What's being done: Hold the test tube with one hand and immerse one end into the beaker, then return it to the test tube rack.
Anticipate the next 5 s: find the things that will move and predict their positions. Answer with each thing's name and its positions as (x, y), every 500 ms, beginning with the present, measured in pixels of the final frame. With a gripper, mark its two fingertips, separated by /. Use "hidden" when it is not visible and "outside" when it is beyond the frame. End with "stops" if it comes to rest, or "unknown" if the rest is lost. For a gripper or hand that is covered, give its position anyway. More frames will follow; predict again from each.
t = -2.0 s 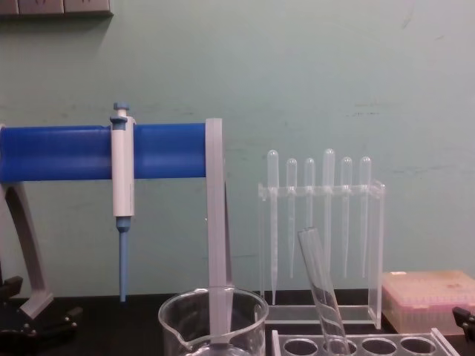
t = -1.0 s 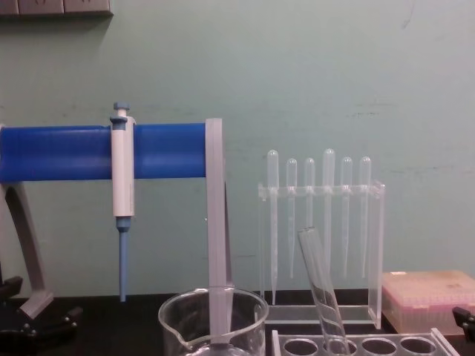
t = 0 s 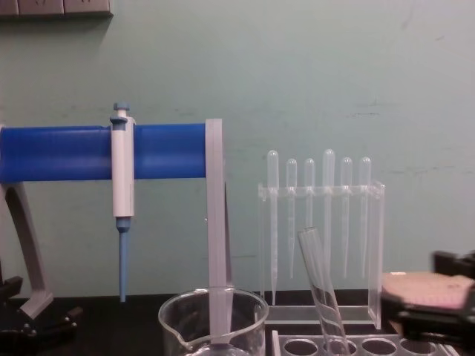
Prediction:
glass test tube with liquid: (332, 323) (332, 323) (332, 323) (332, 301) (332, 264) (332, 226) (332, 219) stops
robot's right gripper: (387, 306)/(437, 262) (300, 308)/(341, 268) (289, 296)/(324, 267) (298, 296)/(315, 280) (304, 255)/(314, 247) (310, 174)/(321, 169) stops

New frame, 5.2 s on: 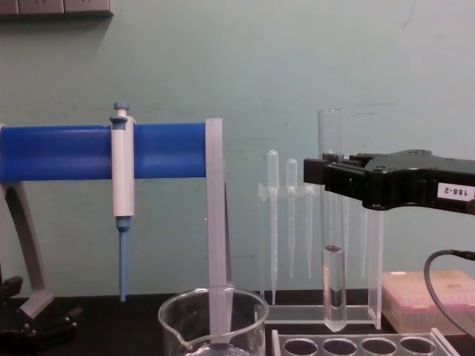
glass test tube with liquid: (332, 220) (332, 220) (332, 220) (322, 209) (260, 178) (221, 194) (218, 246) (216, 299) (216, 309) stops
robot's right gripper: (312, 172)/(323, 167) (312, 172)/(323, 167) (312, 172)/(323, 167) (312, 172)/(323, 167) (241, 107)/(253, 104) (190, 164)/(202, 160) (192, 259)/(204, 252) (193, 263)/(205, 256) stops

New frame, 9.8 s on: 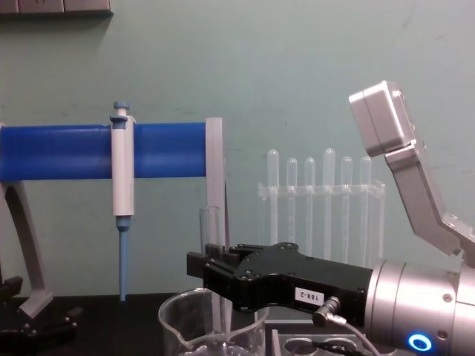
glass test tube with liquid: (216, 309) (216, 309) (216, 309) (216, 309) (216, 309) (216, 309) (216, 309) (216, 309) (216, 309) (216, 309) (257, 253)
robot's right gripper: (194, 264)/(206, 256) (194, 264)/(206, 256) (194, 263)/(206, 256) (194, 264)/(206, 256) (194, 264)/(206, 256) (194, 264)/(206, 256) (194, 264)/(206, 256) (194, 264)/(206, 256) (194, 264)/(206, 256) (194, 264)/(206, 256) (192, 217)/(204, 210)

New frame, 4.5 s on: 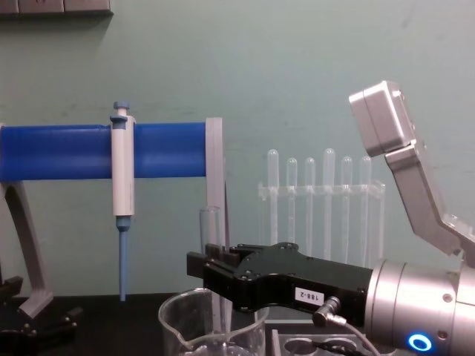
glass test tube with liquid: (216, 309) (257, 253) (298, 197) (335, 194) (351, 253) (343, 284) (338, 303) (333, 314) (329, 325) stops
robot's right gripper: (194, 264)/(206, 256) (192, 217)/(204, 210) (233, 80)/(245, 77) (331, 152)/(342, 147) (333, 205)/(344, 200) (321, 235)/(332, 228) (318, 265)/(327, 257) (310, 297)/(323, 284) (342, 347)/(377, 310) (457, 321)/outside (474, 322)/outside

